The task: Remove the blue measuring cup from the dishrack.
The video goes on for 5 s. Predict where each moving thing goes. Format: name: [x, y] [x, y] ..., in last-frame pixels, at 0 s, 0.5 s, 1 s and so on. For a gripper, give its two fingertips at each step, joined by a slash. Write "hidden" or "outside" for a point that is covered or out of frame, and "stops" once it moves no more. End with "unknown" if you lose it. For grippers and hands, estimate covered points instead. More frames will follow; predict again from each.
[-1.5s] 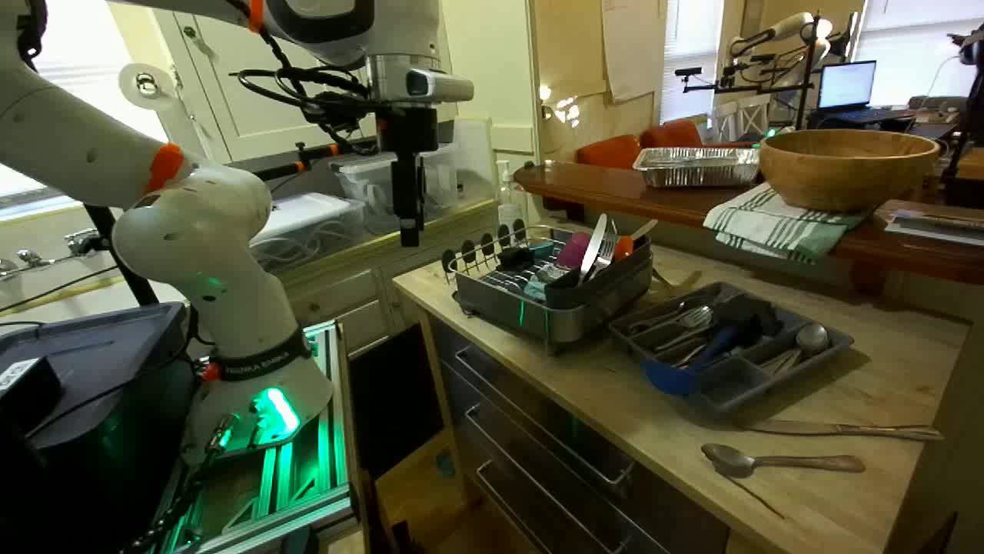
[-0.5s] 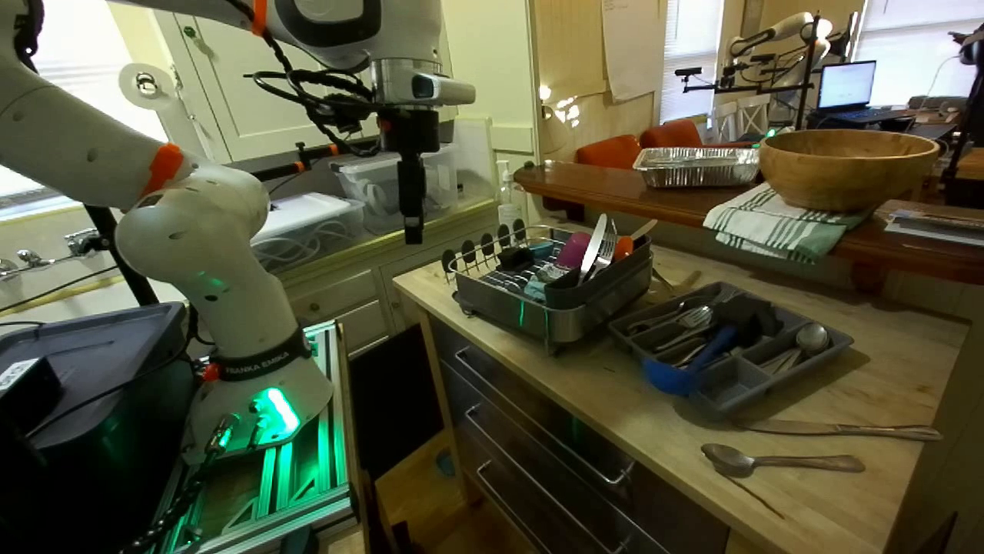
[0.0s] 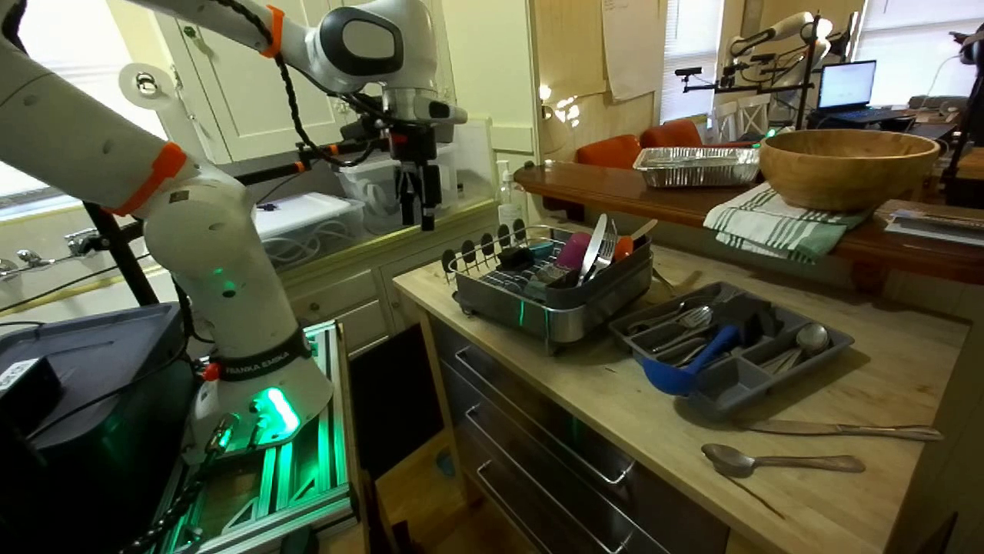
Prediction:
gripper: [427, 232]/[409, 227] [443, 230]/[417, 228] [454, 226]/[429, 224] [483, 226]/[462, 222] [496, 228]/[474, 223] [518, 233]/[496, 229] [521, 252]/[502, 245] [526, 258]/[507, 250] [524, 257]/[505, 249] [527, 257]/[511, 251] [526, 250]/[516, 246]

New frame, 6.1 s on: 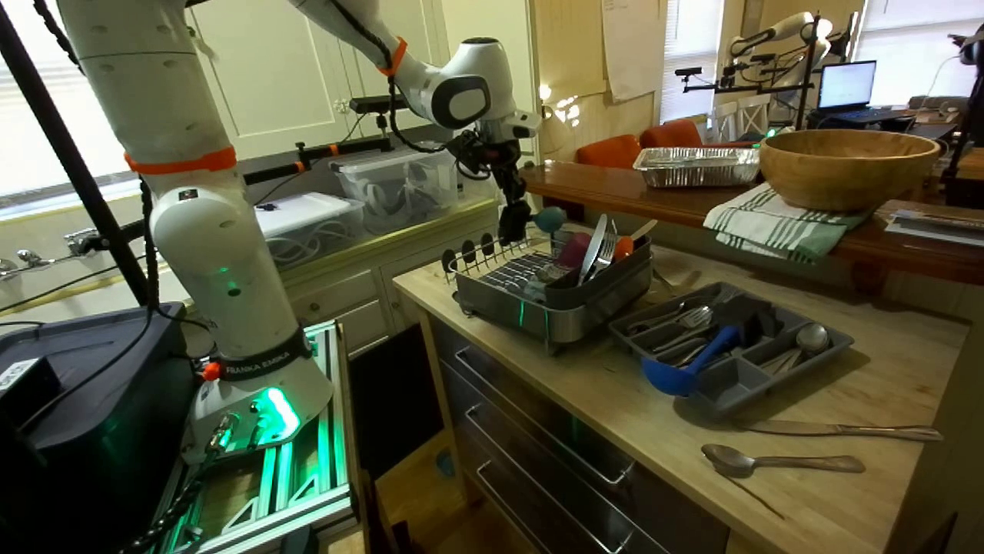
teal measuring cup: [546, 218] [541, 190] [536, 162] [526, 165] [519, 171] [490, 182] [463, 163] [464, 165] [451, 179] [442, 207] [449, 221]
black measuring cup: [514, 225] [509, 201] [505, 177] [498, 180] [491, 185] [463, 194] [438, 179] [439, 180] [426, 192] [418, 218] [426, 234]
gripper: [516, 211]/[513, 208] [515, 181]/[513, 178] [505, 163]/[502, 160] [498, 169]/[494, 165] [490, 176]/[486, 173] [464, 183]/[459, 181] [438, 166]/[433, 164] [439, 168]/[434, 165] [424, 183]/[419, 181] [417, 209]/[413, 207] [426, 228]/[422, 226]

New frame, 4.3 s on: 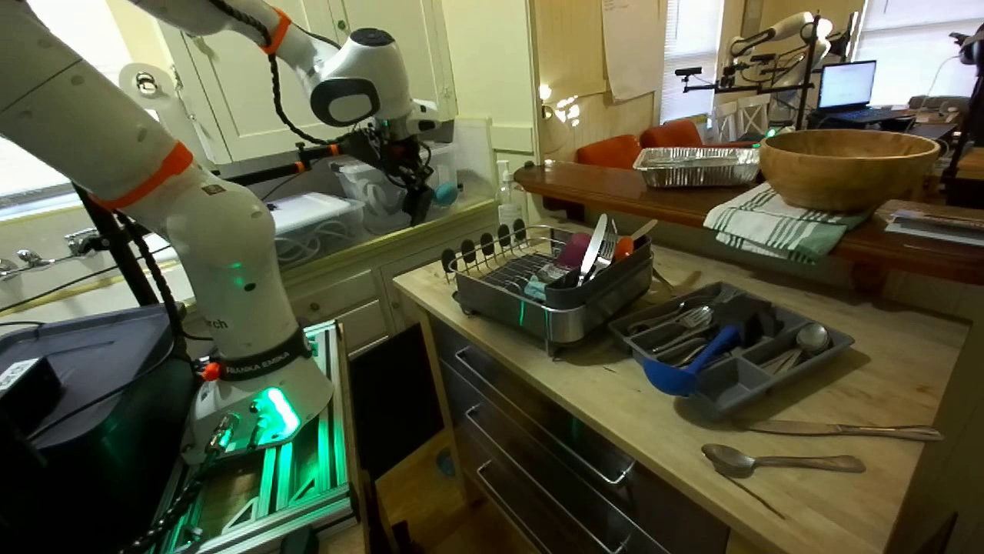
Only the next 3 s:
teal measuring cup: [441, 194] [443, 221] [457, 218] [468, 222] [470, 240] [466, 236] [471, 242]
black measuring cup: [417, 205] [420, 234] [434, 231] [445, 236] [447, 255] stops
gripper: [417, 195]/[413, 193] [420, 223]/[416, 221] [427, 229]/[423, 228] [447, 223]/[443, 222] [447, 246]/[443, 245] [442, 237]/[438, 236] [450, 244]/[446, 242]

